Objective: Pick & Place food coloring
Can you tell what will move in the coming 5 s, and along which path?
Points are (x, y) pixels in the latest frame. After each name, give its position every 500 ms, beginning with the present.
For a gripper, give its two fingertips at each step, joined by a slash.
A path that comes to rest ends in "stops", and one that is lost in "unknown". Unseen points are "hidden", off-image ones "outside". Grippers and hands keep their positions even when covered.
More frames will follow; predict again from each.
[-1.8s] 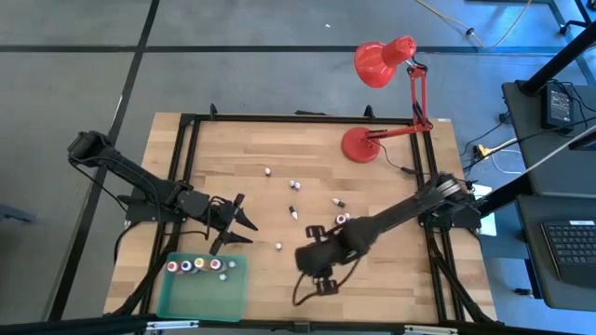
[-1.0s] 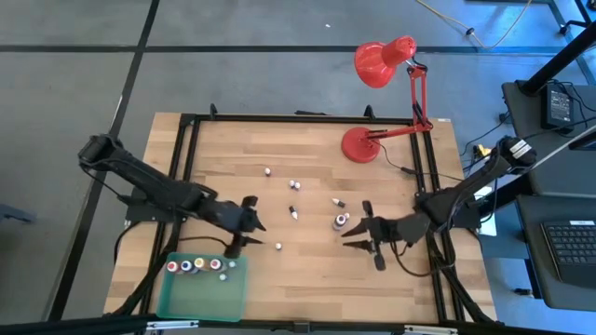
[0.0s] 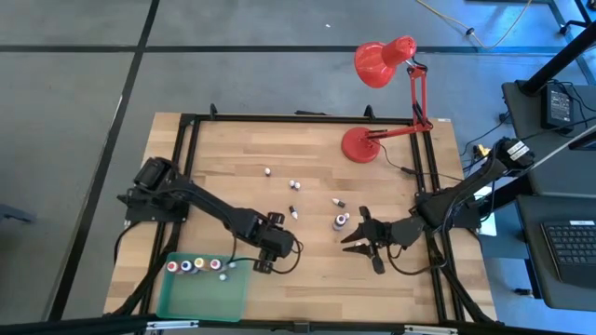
robot's left gripper: (281, 242)/(278, 253) (281, 243)/(278, 254) (281, 243)/(278, 253) (280, 246)/(279, 250) (278, 251)/(277, 255) (264, 251)/(264, 255) (243, 267)/(243, 272) (238, 275)/(239, 280) stops

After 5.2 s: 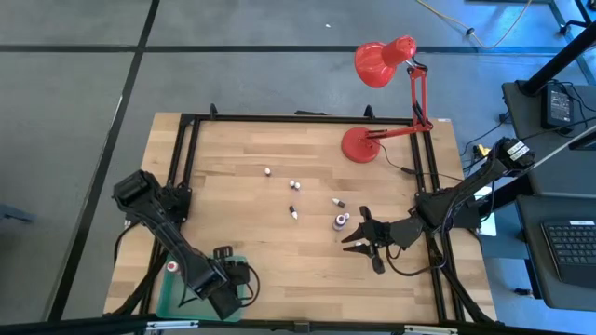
robot's left gripper: (236, 275)/(236, 285) (244, 266)/(244, 276) (258, 242)/(259, 252) (268, 226)/(269, 235) (284, 229)/(283, 239) (272, 217)/(271, 227) (268, 217)/(266, 226) stops
robot's right gripper: (343, 250)/(342, 243) (343, 250)/(342, 243) (342, 249)/(341, 242) (338, 241)/(337, 234) (338, 242)/(337, 232) (336, 238)/(336, 222) (332, 231)/(334, 217) (331, 227)/(334, 214) (335, 226)/(339, 213) (355, 249)/(360, 237) (356, 250)/(361, 239)

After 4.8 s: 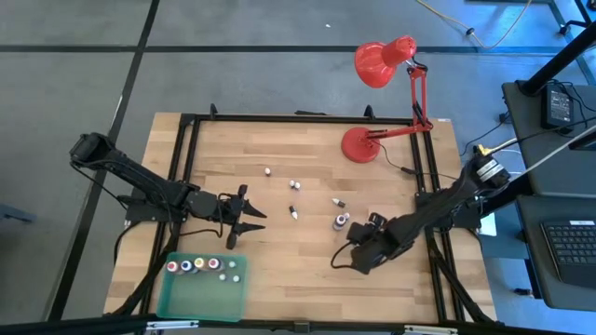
robot's right gripper: (356, 250)/(360, 238) (357, 248)/(361, 240) (359, 246)/(361, 242) (353, 231)/(355, 227) (298, 239)/(298, 234) (292, 259)/(292, 254) (290, 260)/(290, 255) (290, 260)/(289, 254) (294, 260)/(293, 250) (313, 253)/(311, 242) (335, 263)/(331, 252)

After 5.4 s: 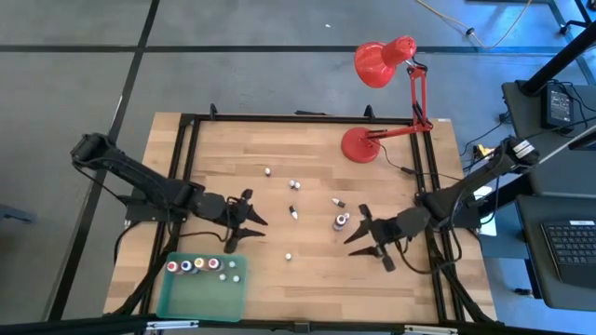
robot's left gripper: (268, 225)/(266, 235) (285, 252)/(282, 261) (292, 251)/(290, 260) (291, 252)/(288, 261) (291, 252)/(289, 261) (292, 253)/(289, 262) (290, 253)/(288, 262) (290, 256)/(289, 259) (273, 257)/(272, 261) (234, 273)/(234, 277) (203, 298)/(205, 301)

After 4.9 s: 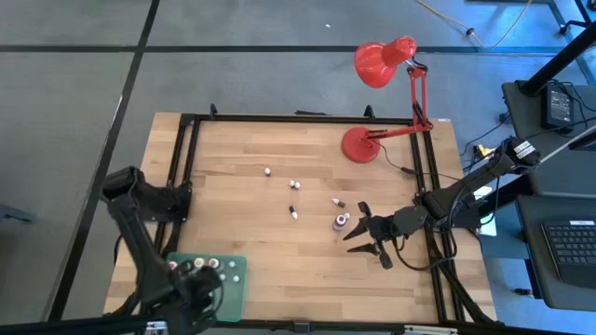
robot's left gripper: (209, 294)/(210, 298) (189, 304)/(192, 307) (192, 301)/(196, 305) (193, 301)/(197, 305) (192, 300)/(197, 306) (191, 287)/(196, 292) (233, 243)/(237, 250) (285, 218)/(286, 226) (284, 183)/(286, 190) (276, 150)/(282, 154) (274, 159)/(283, 167)

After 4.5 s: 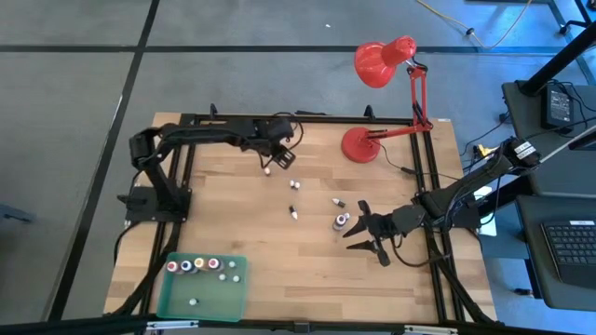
robot's left gripper: (276, 150)/(282, 154) (274, 159)/(283, 167) (267, 162)/(276, 168) (265, 169)/(273, 175) (265, 170)/(270, 174) (267, 173)/(269, 176) (268, 204)/(269, 207) (241, 265)/(242, 268) (203, 295)/(205, 298) stops

